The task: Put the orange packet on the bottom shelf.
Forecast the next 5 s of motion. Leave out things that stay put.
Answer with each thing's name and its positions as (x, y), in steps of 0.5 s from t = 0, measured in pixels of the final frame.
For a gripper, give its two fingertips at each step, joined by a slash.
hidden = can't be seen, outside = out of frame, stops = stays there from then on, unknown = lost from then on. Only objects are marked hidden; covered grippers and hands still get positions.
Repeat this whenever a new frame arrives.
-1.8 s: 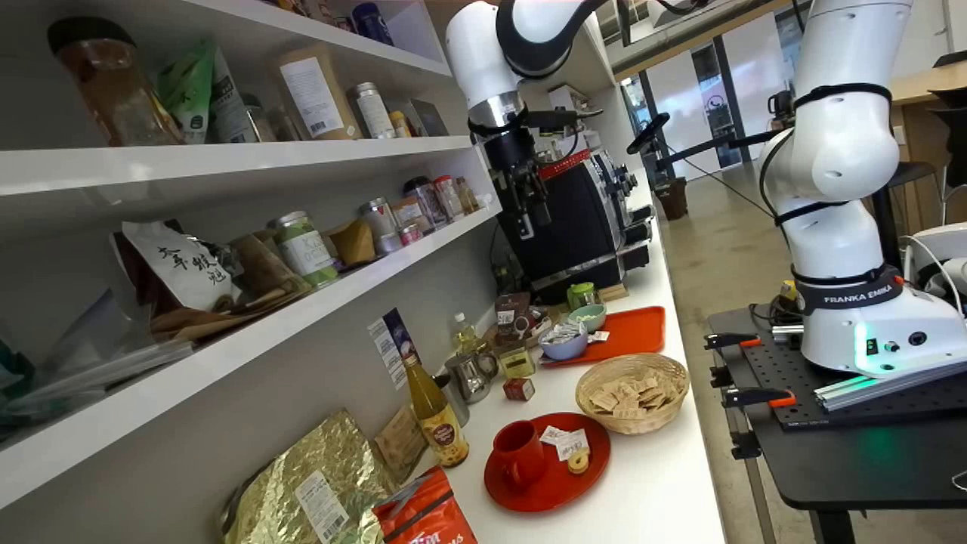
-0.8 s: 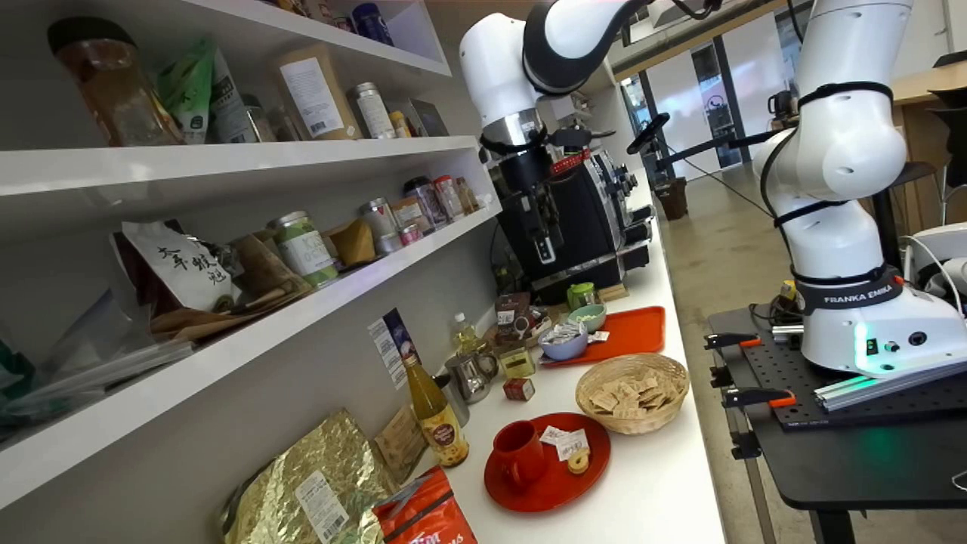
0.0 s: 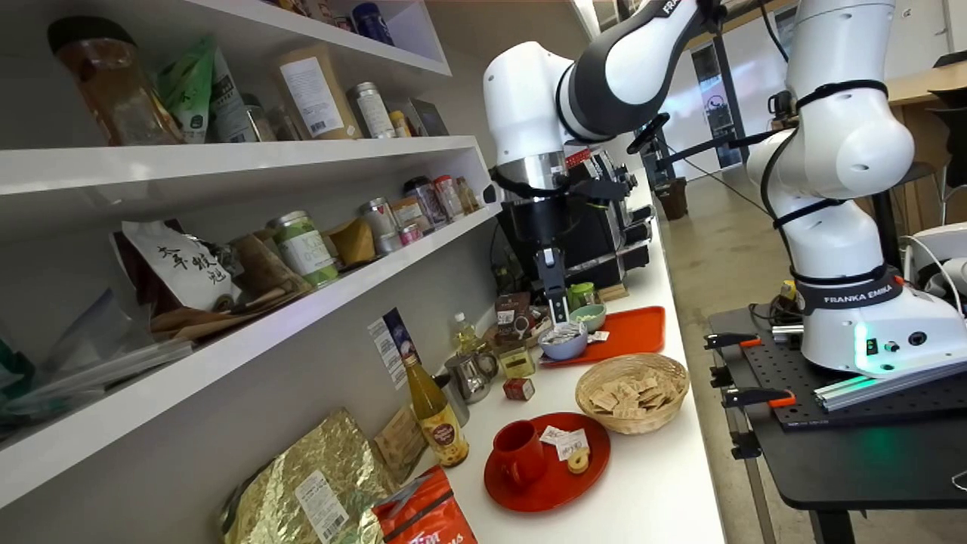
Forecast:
orange Tim Hortons packet: (435, 539) (435, 539) (435, 539) (435, 539) (435, 539) (435, 539) (435, 539) (422, 542) (419, 534) (431, 504) (444, 436)
gripper: (556, 303)/(559, 322) (540, 373)/(539, 399) (498, 449)/(490, 483) (458, 467)/(450, 501) (453, 474)/(445, 508) (462, 494)/(460, 530) (448, 524)/outside (417, 536)/outside (410, 540)/(410, 542) (416, 507)/(416, 507) (426, 432)/(426, 433)

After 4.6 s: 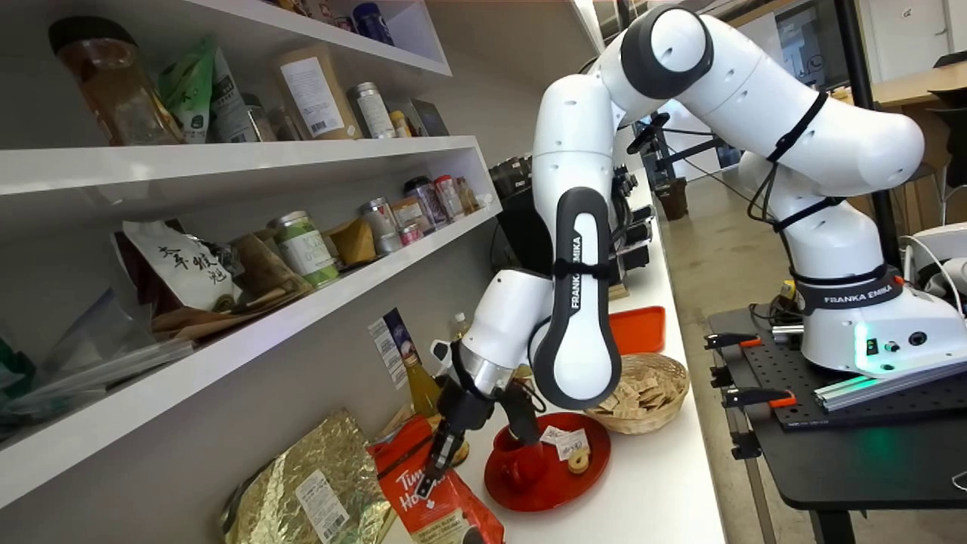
orange Tim Hortons packet: (434, 497) (446, 421) (453, 348) (458, 276) (468, 225) (472, 205) (469, 196) (464, 189) (459, 186) (453, 191) (447, 195)
gripper: (418, 494)/(418, 495) (428, 414)/(428, 414) (426, 324)/(426, 324) (438, 260)/(437, 260) (456, 214)/(455, 214) (462, 191)/(462, 191) (455, 178)/(455, 178) (451, 158)/(450, 158) (449, 173)/(448, 173) (434, 178)/(434, 178) (436, 178)/(435, 178)

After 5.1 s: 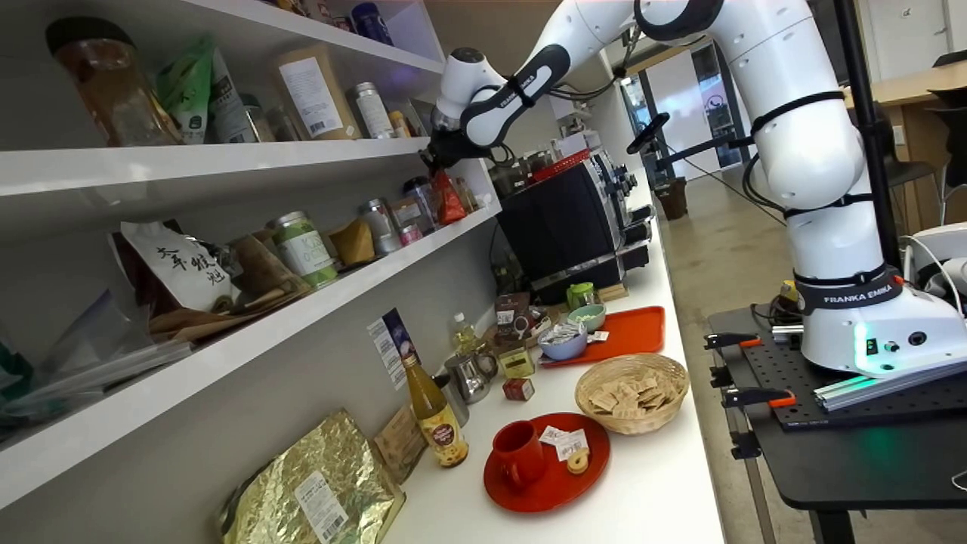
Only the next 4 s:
gripper: (436, 178)/(435, 178) (432, 181)/(432, 181) (431, 182)/(431, 182) (439, 182)/(425, 185) (447, 177)/(422, 181) (463, 152)/(439, 158) (478, 153)/(453, 158) (495, 193)/(474, 202) (497, 227)/(471, 236)

